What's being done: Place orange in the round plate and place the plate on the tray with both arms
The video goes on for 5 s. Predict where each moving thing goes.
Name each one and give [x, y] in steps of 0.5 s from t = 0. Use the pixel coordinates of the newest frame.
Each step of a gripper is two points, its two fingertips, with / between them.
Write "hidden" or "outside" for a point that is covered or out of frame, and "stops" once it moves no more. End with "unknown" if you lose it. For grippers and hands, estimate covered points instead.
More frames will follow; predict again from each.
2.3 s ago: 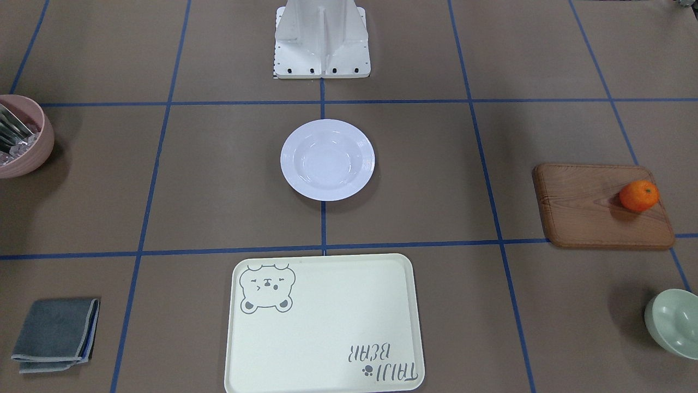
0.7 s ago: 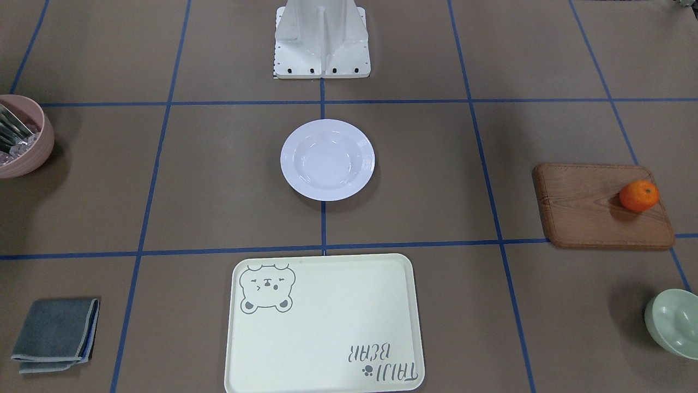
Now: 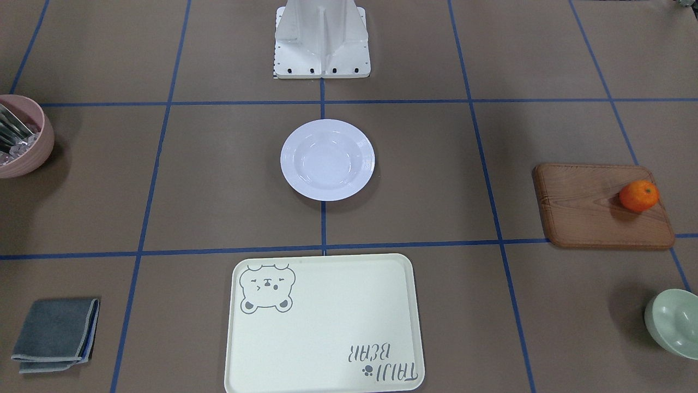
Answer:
orange: [639, 196] [639, 196] [639, 196] [639, 196] [639, 196] [638, 196] [633, 196] [627, 195] [621, 194] [577, 201] [478, 187]
robot's left gripper: outside outside outside/[681, 196] [697, 199]/[659, 202] [676, 199]/[638, 200] [670, 198]/[633, 199] [661, 196]/[625, 198] [655, 195]/[620, 197] [632, 191]/[605, 191] [600, 199]/[571, 201] [473, 184]/[443, 191]

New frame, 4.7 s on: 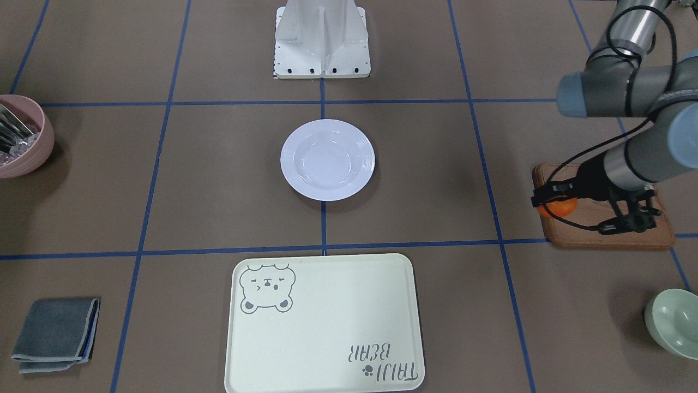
orange: [558, 204] [435, 178] [345, 160] [334, 162] [324, 164] stops
robot's left gripper: [566, 198]/[537, 202] [425, 170]/[396, 178] [350, 153]/[322, 162] [337, 157]/[311, 166] [340, 156]/[311, 165] [358, 153]/[321, 160] [446, 181]/[405, 188] [527, 199]/[486, 205] [542, 202]/[500, 209] stops
robot's right gripper: outside outside outside outside outside [18, 158]/outside [130, 166]/[100, 173] [234, 164]/[213, 171] [279, 145]/[259, 154] [295, 148]/[274, 156] [304, 153]/[283, 160]

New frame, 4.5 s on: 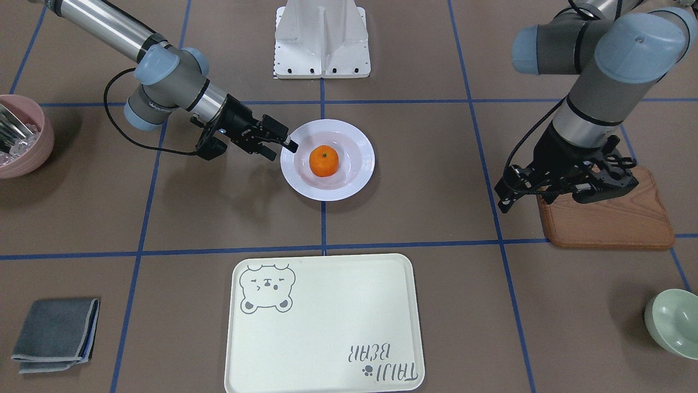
orange: [324, 160] [326, 161] [329, 162] [338, 166] [360, 177] [359, 220] [351, 274] [342, 327] [337, 332] [331, 332] [329, 332]
white round plate: [327, 159] [330, 160] [332, 160] [340, 162] [351, 167] [348, 207] [340, 260] [332, 312] [327, 318] [321, 319] [320, 320]
robot's left gripper: [545, 201]/[503, 209] [546, 200]/[505, 208] [547, 200]/[506, 208] [547, 199]/[506, 207] [547, 199]/[506, 208] [547, 200]/[506, 208] [546, 200]/[506, 208] [546, 200]/[506, 208] [545, 200]/[504, 209] [544, 200]/[504, 209] [555, 192]/[515, 201]
robot's right gripper: [296, 149]/[275, 157] [305, 153]/[284, 160] [316, 153]/[295, 161] [318, 156]/[306, 161] [319, 160]/[317, 161] [313, 186]/[312, 187] [306, 260]/[305, 260] [301, 298]/[300, 296] [286, 304]/[279, 300] [214, 293]/[185, 286] [73, 236]/[27, 233]

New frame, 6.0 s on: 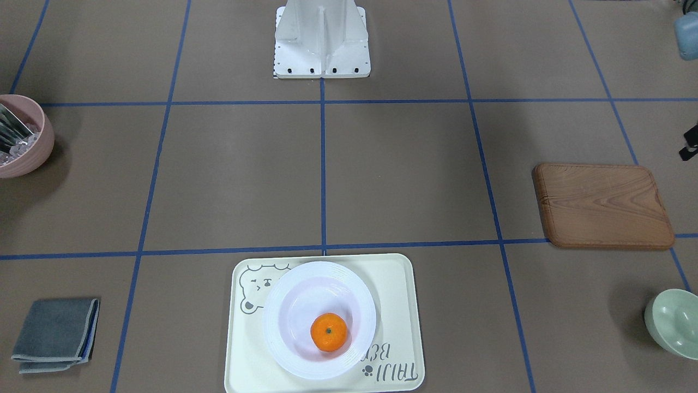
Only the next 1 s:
robot's left gripper: outside/[686, 156] outside outside

